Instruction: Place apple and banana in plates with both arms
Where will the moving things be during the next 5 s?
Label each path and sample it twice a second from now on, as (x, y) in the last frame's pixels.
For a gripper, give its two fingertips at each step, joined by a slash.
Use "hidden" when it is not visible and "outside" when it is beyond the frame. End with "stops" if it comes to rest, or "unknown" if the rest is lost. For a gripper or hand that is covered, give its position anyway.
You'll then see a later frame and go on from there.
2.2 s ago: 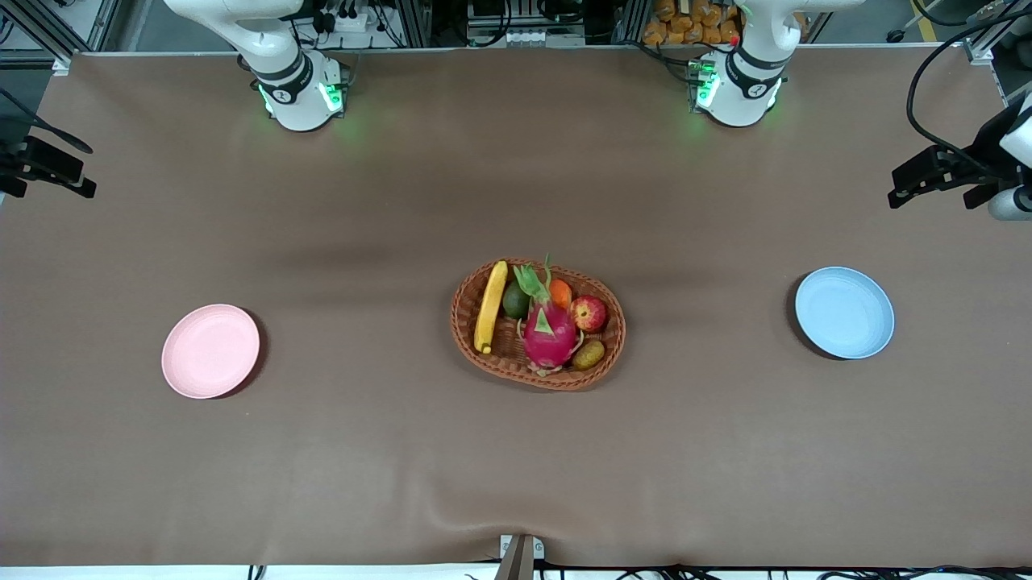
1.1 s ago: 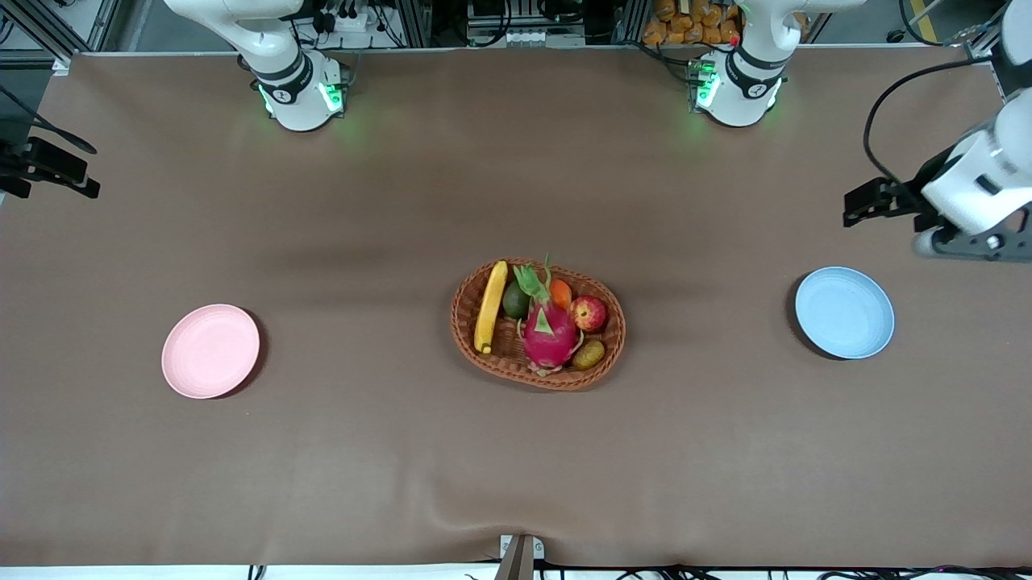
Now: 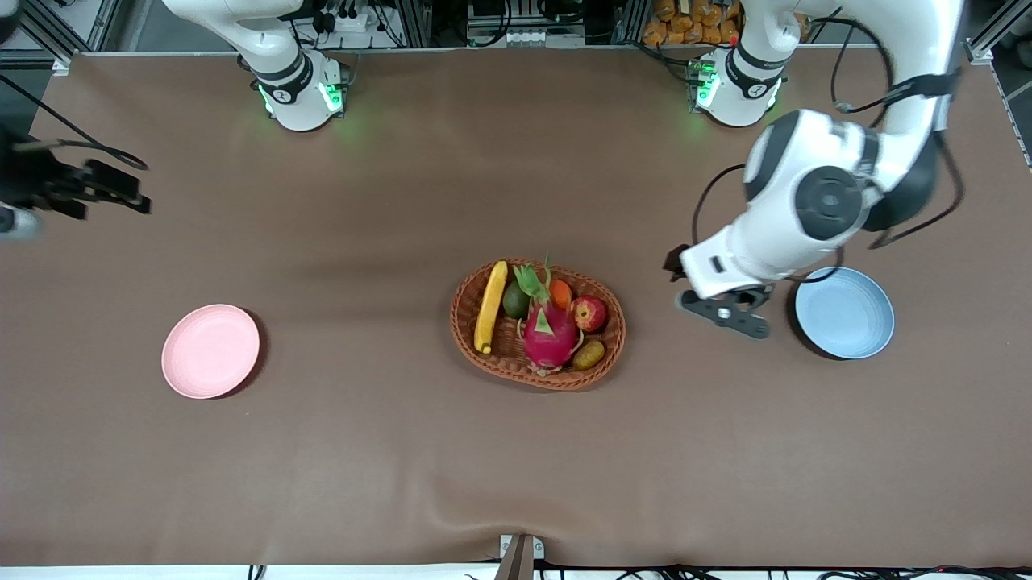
red apple: (589, 314) (589, 314) (589, 314) (589, 314) (589, 314) (589, 314) (589, 314) (589, 314) (603, 306) (633, 300) (727, 317)
robot's left gripper: (678, 278)/(728, 298) (636, 291)/(678, 318) (598, 302)/(635, 330) (580, 298)/(615, 326) (571, 292)/(605, 320) (571, 292)/(605, 319) (573, 293)/(605, 320) (577, 298)/(601, 318) (583, 287)/(608, 308) (627, 281)/(656, 301) (720, 302)/(754, 315)
robot's right gripper: (86, 212)/(146, 207) (156, 250)/(209, 241) (223, 284)/(272, 273) (251, 290)/(296, 279) (287, 300)/(330, 288) (286, 301)/(330, 288) (303, 305)/(347, 292) (322, 313)/(367, 300) (344, 314)/(389, 304) (351, 313)/(396, 303) (387, 315)/(432, 309)

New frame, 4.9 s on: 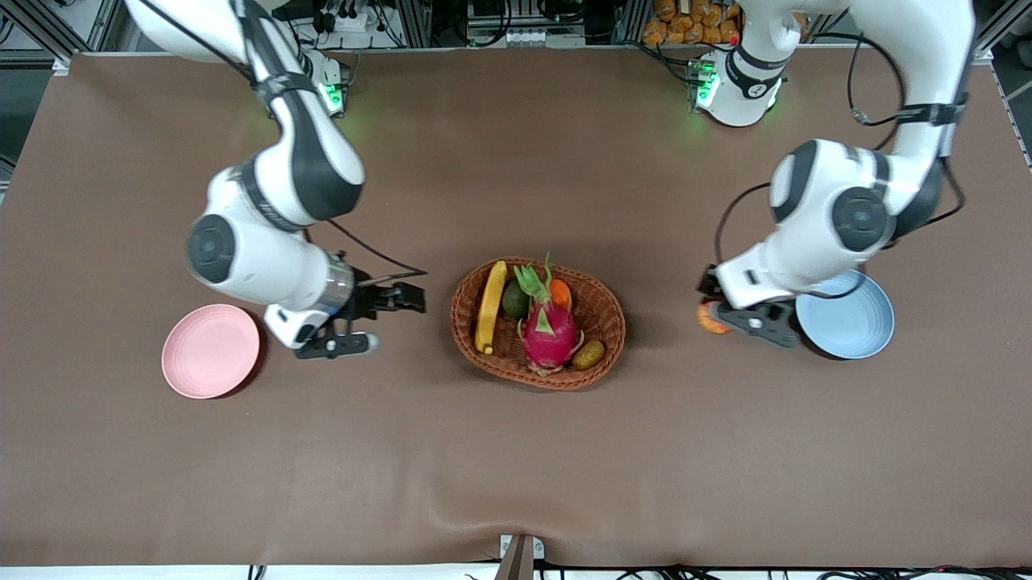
yellow banana: (490, 306) (490, 306) (490, 306) (490, 306) (491, 307) (491, 307) (491, 308) (472, 301) (400, 286) (306, 277) (229, 279)
red apple: (716, 317) (805, 316) (849, 307) (858, 307) (856, 307) stops
robot's left gripper: (707, 300)/(741, 315) (795, 301)/(828, 312) (851, 291)/(883, 302) (848, 297)/(880, 307) (845, 298)/(876, 307) (841, 297)/(875, 308) (841, 300)/(883, 313) (861, 318)/(907, 333) (879, 320)/(927, 338) (872, 304)/(925, 322) (915, 308)/(977, 324)
robot's right gripper: (379, 314)/(424, 307) (425, 326)/(470, 320) (449, 317)/(495, 318) (458, 323)/(497, 327) (468, 326)/(503, 331) (471, 329)/(502, 334) (478, 331)/(494, 334) (462, 334)/(479, 337) (375, 313)/(394, 316) (298, 296)/(316, 298) (208, 304)/(226, 304)

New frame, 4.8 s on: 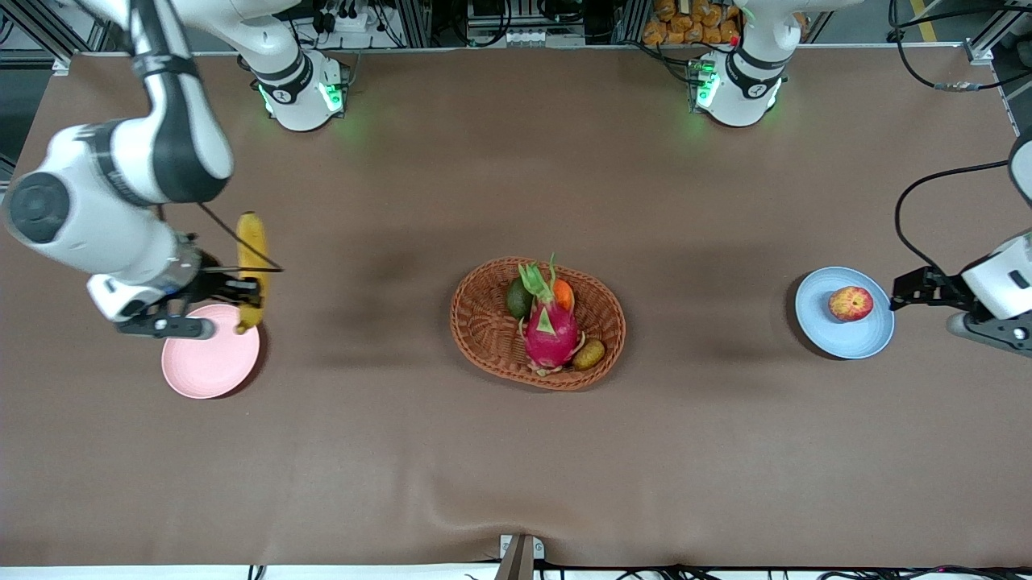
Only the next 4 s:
yellow banana: (251, 272) (197, 289) (206, 306) (218, 323) stops
robot's left gripper: (895, 307)/(955, 325) (924, 284)/(987, 293) (927, 236)/(993, 234) (940, 197)/(1009, 195) (923, 199)/(990, 196) stops
robot's right gripper: (239, 302)/(258, 302) (188, 317)/(206, 315) (174, 348)/(191, 345) (165, 359)/(200, 351) (147, 334)/(197, 325) (67, 258)/(128, 248) (41, 200)/(103, 201) (20, 197)/(84, 203) (19, 197)/(84, 202)

